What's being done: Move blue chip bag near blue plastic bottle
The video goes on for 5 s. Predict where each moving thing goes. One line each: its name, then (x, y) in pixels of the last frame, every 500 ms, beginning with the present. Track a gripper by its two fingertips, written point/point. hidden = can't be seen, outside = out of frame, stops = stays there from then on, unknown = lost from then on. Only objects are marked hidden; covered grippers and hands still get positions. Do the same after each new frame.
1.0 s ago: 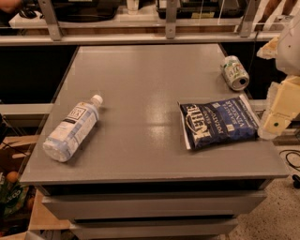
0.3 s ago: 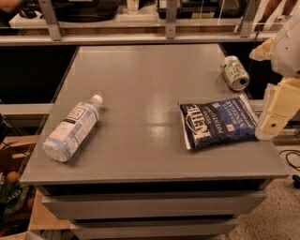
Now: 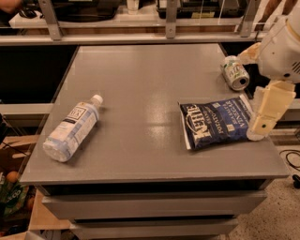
blue chip bag: (220, 123) (220, 123) (220, 123) (221, 124) (222, 124) (224, 123) (225, 120) (226, 119) (224, 106) (219, 95) (208, 91)
robot gripper with yellow fingers: (237, 59)/(253, 137) (223, 73)/(242, 142) (216, 85)/(234, 148) (215, 100)/(230, 154) (215, 107)/(225, 148) (217, 109)/(224, 139) (219, 108)/(226, 130) (220, 107)/(226, 129) (218, 93)/(224, 115) (214, 81)/(219, 104) (202, 76)/(208, 99)

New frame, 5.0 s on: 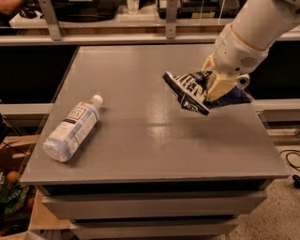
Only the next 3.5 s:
blue chip bag: (208, 91) (178, 91) (145, 98) (127, 106) (109, 115) (104, 117) (102, 117) (102, 116)
robot gripper with yellow fingers: (202, 76)/(208, 99) (174, 75)/(184, 98) (140, 82)/(155, 104) (122, 90)/(139, 111) (105, 98)/(123, 118) (99, 100)/(118, 120) stops

